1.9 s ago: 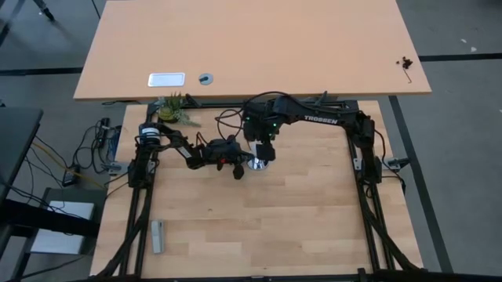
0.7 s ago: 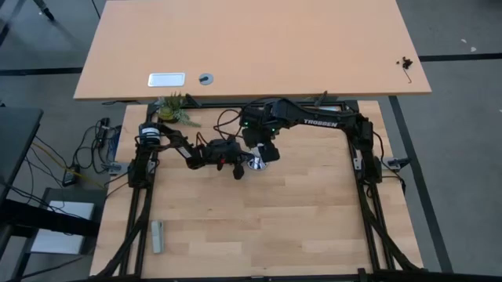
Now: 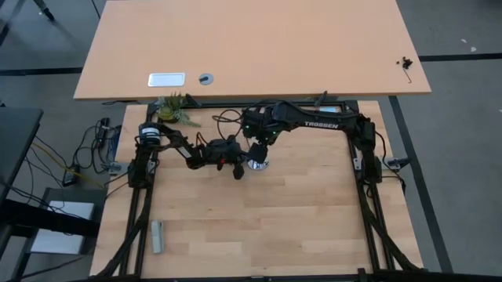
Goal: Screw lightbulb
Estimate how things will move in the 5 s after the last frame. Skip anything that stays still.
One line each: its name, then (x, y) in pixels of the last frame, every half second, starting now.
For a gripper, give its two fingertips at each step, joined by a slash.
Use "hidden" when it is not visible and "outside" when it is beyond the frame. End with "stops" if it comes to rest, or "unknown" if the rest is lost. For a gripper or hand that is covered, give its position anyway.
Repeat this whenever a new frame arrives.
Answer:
robot's right gripper: (256, 154)/(261, 144) (256, 154)/(255, 138) (259, 155)/(259, 143) (259, 158)/(263, 145) (262, 156)/(262, 139) (258, 157)/(258, 141) (255, 152)/(261, 144) (254, 153)/(254, 136) (259, 156)/(256, 142) (253, 150)/(258, 143) (257, 153)/(255, 138)

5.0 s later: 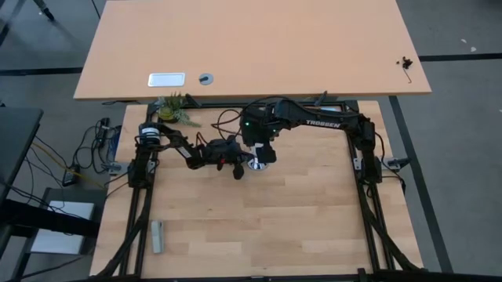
robot's right gripper: (257, 153)/(255, 138) (259, 154)/(257, 142) (255, 151)/(262, 142) (256, 152)/(253, 139) (258, 154)/(256, 142) (255, 154)/(261, 144) (258, 152)/(254, 137) (260, 155)/(257, 141) (256, 154)/(263, 144) (257, 155)/(257, 138) (261, 157)/(255, 143)

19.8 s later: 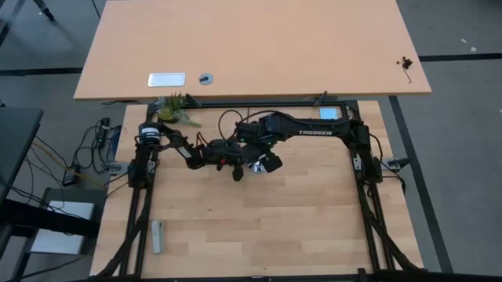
robot's right gripper: (261, 160)/(254, 148) (255, 156)/(260, 144) (251, 157)/(255, 144) (256, 161)/(256, 147) (260, 161)/(255, 147) (257, 158)/(256, 147) (252, 154)/(257, 145) (260, 151)/(261, 144) (265, 153)/(265, 153) (269, 154)/(269, 154) (272, 158)/(272, 158)

